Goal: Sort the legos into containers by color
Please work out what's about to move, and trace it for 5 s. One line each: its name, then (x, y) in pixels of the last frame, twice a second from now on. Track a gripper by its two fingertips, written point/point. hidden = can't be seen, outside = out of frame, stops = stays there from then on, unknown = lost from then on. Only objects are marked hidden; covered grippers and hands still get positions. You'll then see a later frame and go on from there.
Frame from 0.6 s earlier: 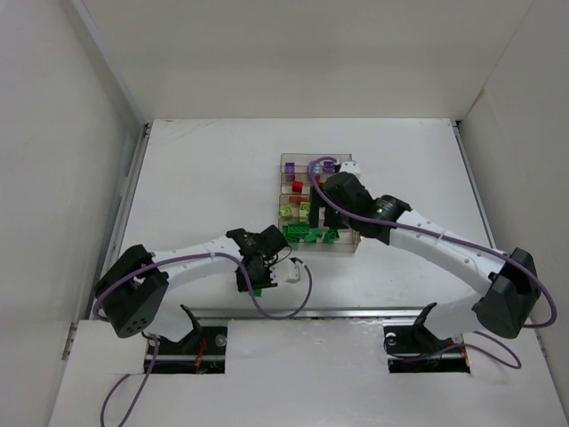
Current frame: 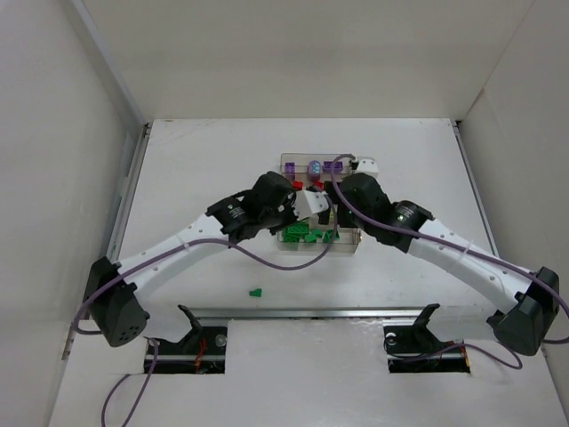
small green lego piece: (256, 293) (256, 293) (256, 293) hidden hidden hidden hidden hidden (344, 244) stops
robot's left gripper: (285, 211)/(288, 218) (291, 206)/(300, 232) (256, 166)/(281, 187) (142, 197)/(178, 187) (138, 204)/(174, 192) (140, 205)/(175, 194) (143, 205)/(179, 194) (148, 205)/(183, 195) stops
robot's right gripper: (320, 210)/(351, 211) (340, 212)/(372, 216) (339, 214)/(370, 216) (257, 279)/(271, 254) (250, 307)/(256, 285) (253, 296)/(255, 291) (301, 207)/(306, 205) (346, 225)/(352, 225) (351, 189)/(382, 191) (436, 159)/(472, 175) (478, 169)/(513, 193)

